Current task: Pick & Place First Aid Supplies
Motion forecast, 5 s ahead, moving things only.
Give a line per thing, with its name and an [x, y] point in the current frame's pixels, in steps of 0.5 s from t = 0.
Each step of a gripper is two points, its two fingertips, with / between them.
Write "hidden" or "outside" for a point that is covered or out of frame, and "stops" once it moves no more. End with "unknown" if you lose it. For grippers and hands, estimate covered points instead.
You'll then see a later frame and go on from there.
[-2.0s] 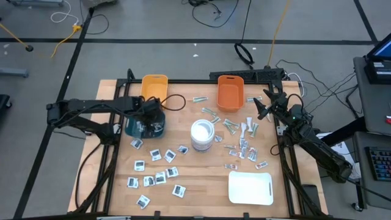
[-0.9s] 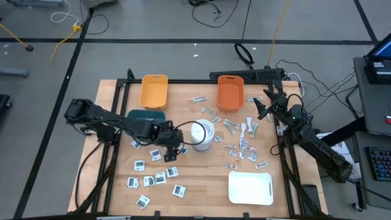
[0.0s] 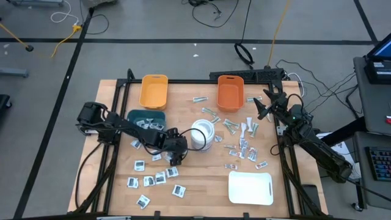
small white sachet: [183, 149] hidden hidden hidden [144, 127] stops
robot's left gripper: [184, 142]/[186, 155] [183, 147]/[183, 154] [182, 149]/[182, 149] [177, 136]/[177, 136] [159, 116]/[159, 116] [142, 121]/[142, 121] [139, 127]/[139, 128] [140, 130]/[144, 135] [141, 133]/[146, 141] [147, 133]/[151, 139] [159, 120]/[160, 128]
robot's right gripper: [254, 99]/[263, 91] [254, 99]/[263, 91] [254, 99]/[263, 91] [253, 99]/[263, 91] [253, 99]/[262, 92] [253, 99]/[262, 92] [253, 99]/[262, 92] [253, 99]/[262, 92] [259, 93]/[267, 86] [253, 92]/[261, 85] [241, 106]/[246, 95]

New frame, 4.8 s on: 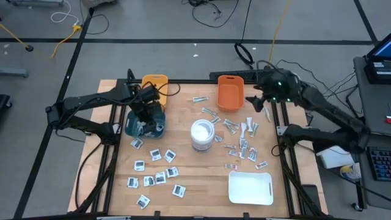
small white sachet: [218, 139] [218, 139] [218, 139] [218, 139] [218, 139] [222, 136] [226, 121] [214, 109] [194, 112] [191, 112] [188, 113]
robot's left gripper: [155, 125]/[157, 132] [163, 115]/[162, 124] [164, 118]/[163, 127] [164, 119]/[162, 128] [164, 119]/[162, 128] [164, 117]/[163, 127] [167, 115]/[166, 125] [182, 104]/[181, 115] [190, 101]/[189, 114] [191, 108]/[189, 116] [192, 114]/[191, 114]
robot's right gripper: [245, 96]/[253, 86] [234, 126]/[235, 113] [221, 136]/[222, 123] [219, 140]/[220, 129] [217, 141]/[218, 133] [219, 138]/[219, 138] [228, 121]/[228, 121] [215, 111]/[215, 111] [196, 113]/[196, 113] [194, 113]/[194, 113] [194, 116]/[194, 116]

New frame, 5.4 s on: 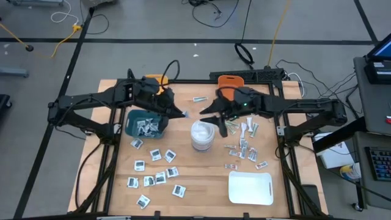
small white sachet: [185, 114] hidden hidden hidden [158, 125] stops
robot's left gripper: [186, 114]/[186, 114] [157, 120]/[157, 120] [149, 119]/[149, 119] [151, 124]/[151, 124] [154, 125]/[155, 125] [154, 122]/[156, 130] [155, 121]/[159, 130] [156, 114]/[160, 122] [156, 133]/[160, 137] [160, 144]/[165, 150] [166, 159]/[173, 166]
robot's right gripper: [201, 118]/[201, 111] [209, 108]/[212, 92] [209, 108]/[212, 92] [210, 110]/[212, 94] [218, 119]/[220, 106] [233, 125]/[235, 114] [240, 121]/[244, 110] [245, 119]/[250, 108] stops

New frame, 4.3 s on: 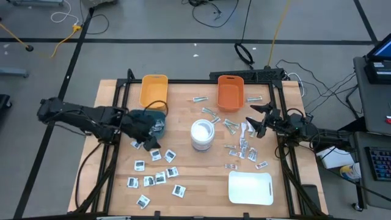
robot's left gripper: [158, 142]/[162, 147] [161, 153]/[168, 159] [169, 168]/[177, 176] [172, 184]/[180, 191] [176, 188]/[183, 196] [179, 190]/[180, 191] [178, 181]/[178, 182] [163, 151]/[163, 152] [163, 105]/[163, 105] [147, 82]/[148, 82] [155, 94]/[156, 95]

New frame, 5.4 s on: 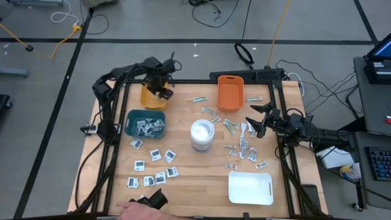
robot's left gripper: [156, 95]/[161, 99] [150, 92]/[160, 99] [161, 110]/[167, 119] [162, 134]/[168, 145] [165, 150]/[171, 161] [166, 154]/[171, 163] [166, 155]/[168, 159] [163, 159]/[163, 159] [162, 155]/[162, 155] [159, 121]/[159, 121] [147, 99]/[147, 99]

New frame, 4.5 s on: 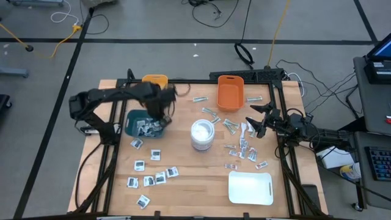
robot's left gripper: [159, 121]/[159, 121] [147, 99]/[147, 99] [153, 99]/[153, 99] [152, 97]/[157, 100] [147, 96]/[158, 98] [140, 116]/[153, 116] [131, 137]/[145, 138] [126, 149]/[140, 150] [127, 144]/[140, 144] [131, 145]/[144, 145] [133, 143]/[143, 145]

